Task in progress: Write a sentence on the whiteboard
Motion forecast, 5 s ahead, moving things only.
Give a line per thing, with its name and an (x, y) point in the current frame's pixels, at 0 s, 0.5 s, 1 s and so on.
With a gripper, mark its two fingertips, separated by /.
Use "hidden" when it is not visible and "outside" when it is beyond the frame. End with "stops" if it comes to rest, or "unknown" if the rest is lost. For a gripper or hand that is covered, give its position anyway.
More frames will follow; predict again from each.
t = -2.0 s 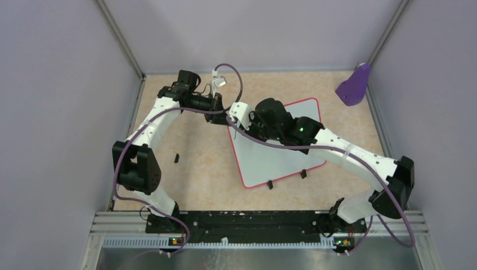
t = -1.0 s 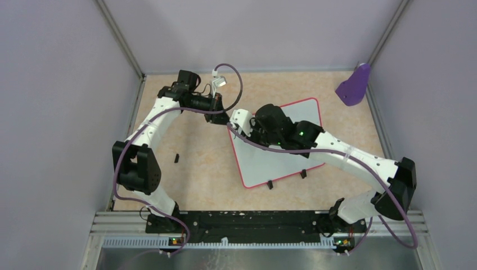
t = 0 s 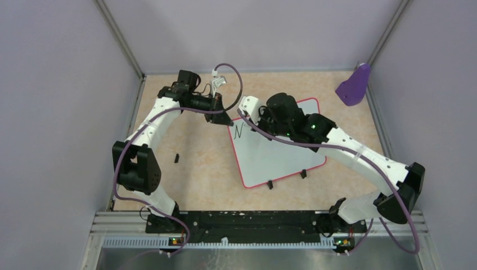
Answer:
robot's right gripper: (255, 127)/(255, 126) (253, 135)/(253, 134) (253, 134)/(254, 133) (256, 133)/(257, 132) (258, 132)/(258, 131) (257, 129)/(257, 128) (254, 131)/(255, 130) (253, 134)/(254, 133) (255, 137)/(256, 136) (259, 135)/(259, 135) (260, 131)/(260, 130)

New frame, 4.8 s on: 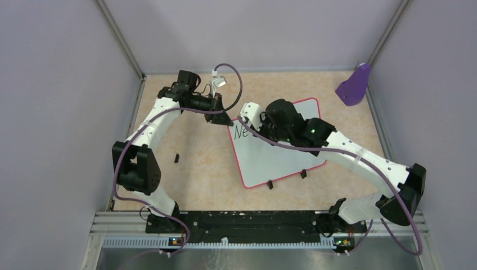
robot's right gripper: (259, 132)/(260, 131) (260, 130)/(261, 129) (261, 133)/(262, 132) (262, 135)/(262, 134) (264, 133)/(265, 132) (265, 129)/(265, 129) (265, 129)/(266, 128) (266, 132)/(266, 131) (267, 134)/(268, 133) (269, 130)/(269, 129) (269, 124)/(269, 123)

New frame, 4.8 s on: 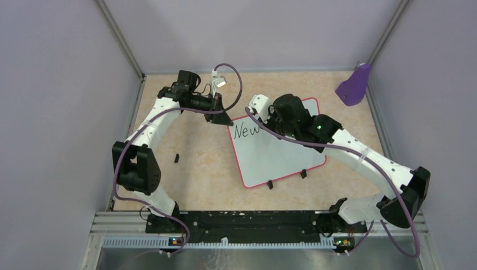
robot's right gripper: (269, 125)/(269, 124) (267, 129)/(267, 128) (276, 124)/(277, 123) (277, 128)/(278, 127) (279, 127)/(279, 126) (280, 124)/(280, 123) (275, 126)/(276, 126) (275, 128)/(276, 128) (279, 129)/(280, 129) (281, 120)/(281, 120) (281, 119)/(282, 119)

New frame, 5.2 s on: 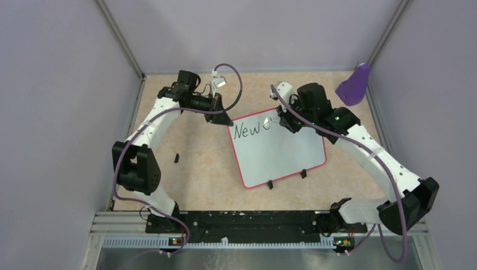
white marker pen: (281, 123) (281, 128) (282, 127) (283, 125) (283, 124) (284, 125) (284, 129) (288, 125) stops
robot's right gripper: (281, 122)/(282, 121) (283, 128)/(283, 128) (282, 129)/(283, 128) (282, 124)/(283, 123) (282, 124)/(282, 123) (284, 122)/(285, 122) (286, 129)/(286, 128) (286, 127)/(286, 126) (291, 123)/(291, 122) stops

